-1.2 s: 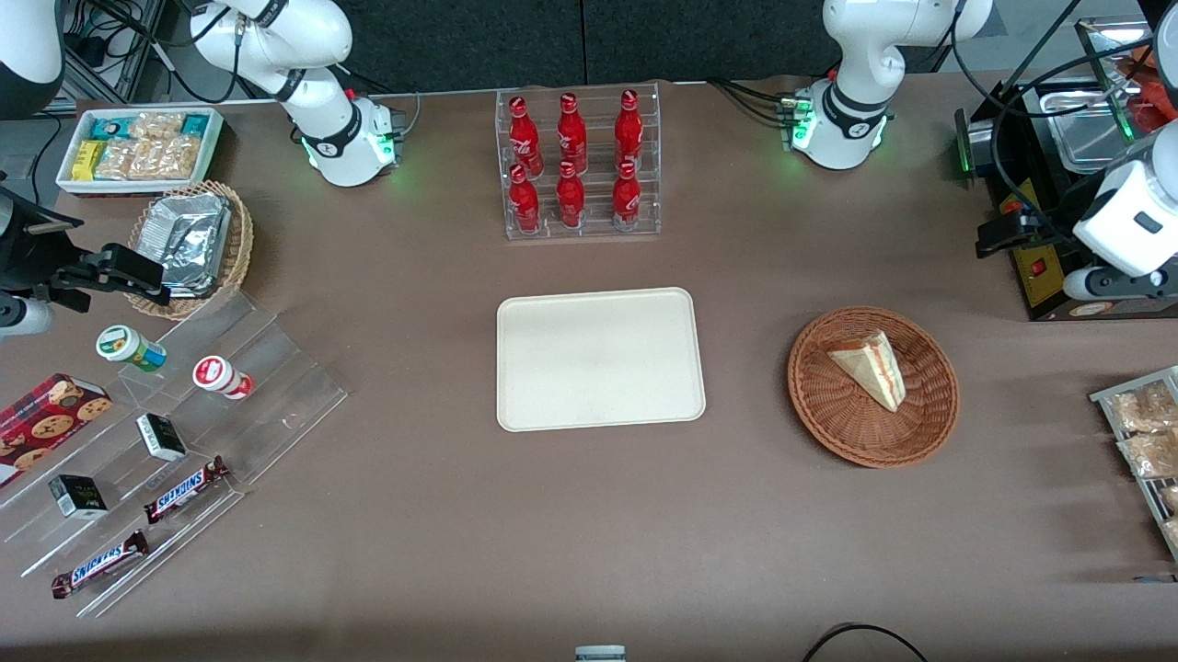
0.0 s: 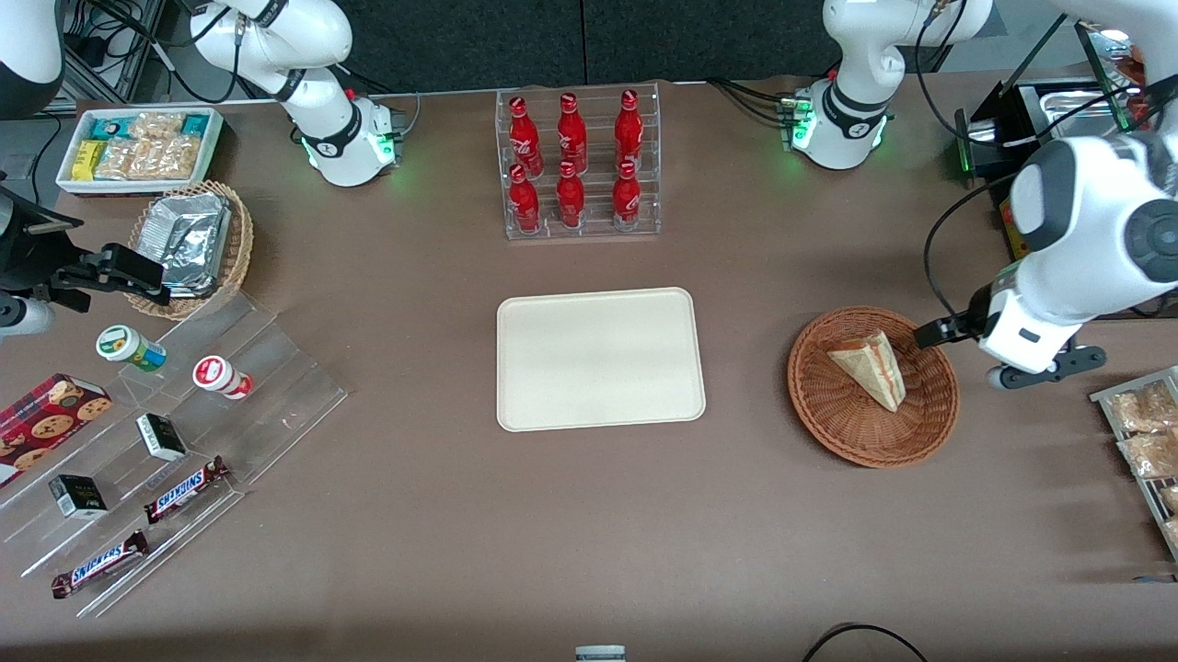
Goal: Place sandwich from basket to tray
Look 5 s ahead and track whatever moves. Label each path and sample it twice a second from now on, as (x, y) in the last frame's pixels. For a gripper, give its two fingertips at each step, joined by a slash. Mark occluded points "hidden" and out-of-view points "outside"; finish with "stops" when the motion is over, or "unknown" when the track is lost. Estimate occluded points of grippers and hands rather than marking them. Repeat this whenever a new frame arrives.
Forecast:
triangular sandwich: (871, 368) (871, 368) (871, 368) (871, 368) (871, 368) (850, 365) (774, 356) (699, 346) (633, 341) (591, 342) (591, 343)
gripper: (923, 342)/(980, 327) (877, 362)/(918, 332) (868, 369)/(902, 337) (856, 371)/(890, 339) (861, 364)/(877, 348) (874, 350)/(881, 343) (832, 318)/(841, 312) (705, 311)/(713, 308) (618, 308)/(626, 307) (585, 319)/(593, 318) (584, 324)/(597, 323)

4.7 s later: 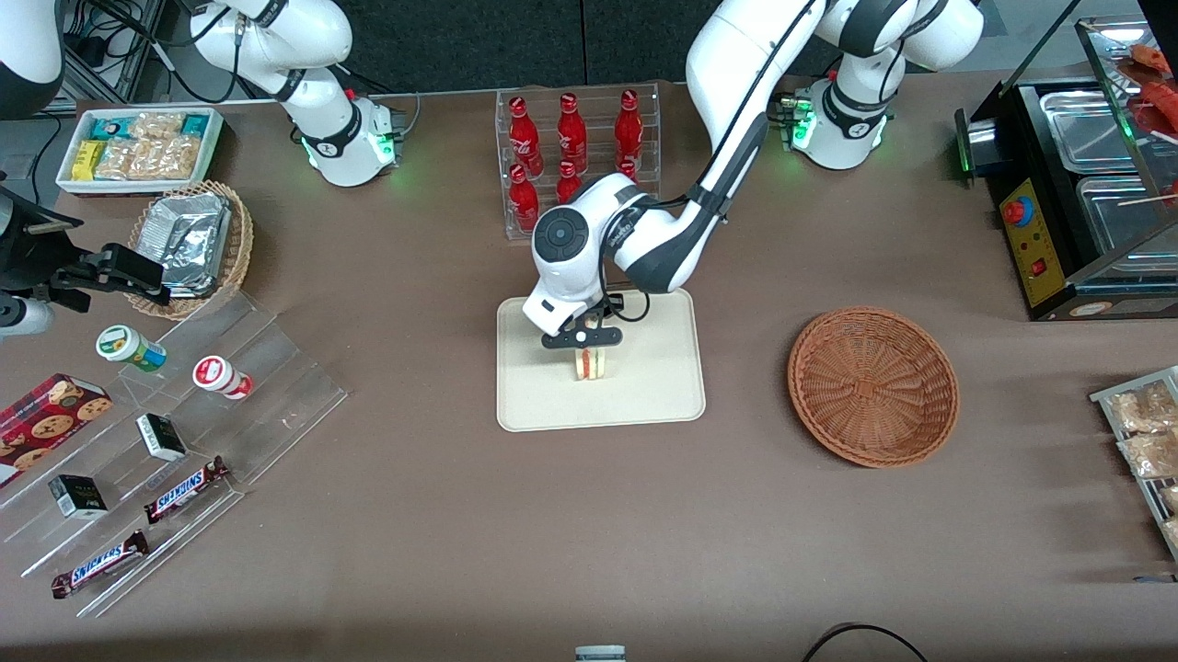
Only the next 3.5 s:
gripper: (585, 322)/(593, 321) (579, 326)/(606, 324) (576, 324)/(627, 315) (658, 279)/(716, 256) (777, 242)/(845, 217) (877, 242)/(951, 225) (966, 237)/(1040, 226) (977, 229)/(1049, 223)

